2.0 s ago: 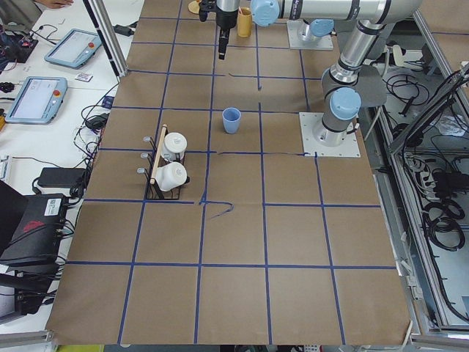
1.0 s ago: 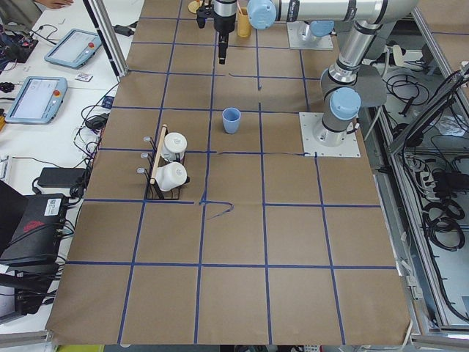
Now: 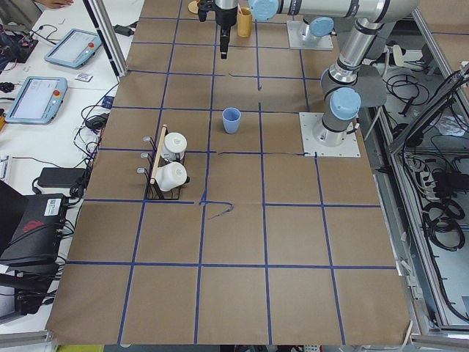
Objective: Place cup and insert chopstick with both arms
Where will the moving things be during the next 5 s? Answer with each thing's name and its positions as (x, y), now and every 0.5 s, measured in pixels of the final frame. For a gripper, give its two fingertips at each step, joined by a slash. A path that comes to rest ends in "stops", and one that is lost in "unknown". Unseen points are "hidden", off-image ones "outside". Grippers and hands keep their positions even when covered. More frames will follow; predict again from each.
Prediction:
light blue cup: (232, 120) (232, 120) (232, 120) (232, 120) (232, 120) (230, 119) (228, 116) (226, 86) (224, 66) (222, 65) (220, 64)
robot's left gripper: (224, 60)/(225, 46) (230, 67)/(231, 52) (238, 99)/(239, 85) (236, 107)/(237, 93) (234, 112)/(235, 99) (234, 115)/(235, 107) (230, 110)/(230, 109) (220, 81)/(220, 80) (226, 55)/(226, 55) (223, 54)/(222, 53) (220, 57)/(219, 54)

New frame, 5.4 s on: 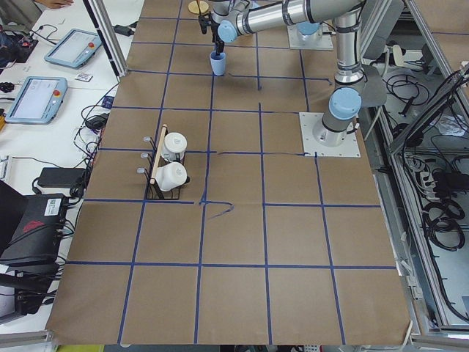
pink chopstick: hidden hidden hidden hidden hidden (207, 27) (214, 36) (218, 42) (218, 45) (217, 48) (216, 51)
robot's left gripper: (218, 56)/(215, 44) (209, 56)/(207, 42) (226, 54)/(225, 40) (231, 51)/(231, 37) (224, 47)/(224, 32) stops
robot's right gripper: outside outside outside outside outside (201, 5)/(202, 4) (208, 17)/(209, 17) (212, 25)/(212, 24) (213, 30)/(213, 29) (214, 32)/(215, 31) (207, 28)/(209, 23)

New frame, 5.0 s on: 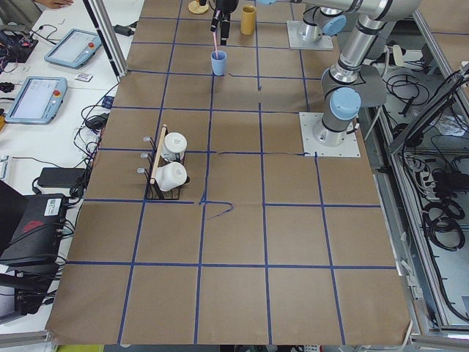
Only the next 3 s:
robot's right gripper: (208, 28)/(209, 24) (204, 10)/outside outside outside outside outside outside

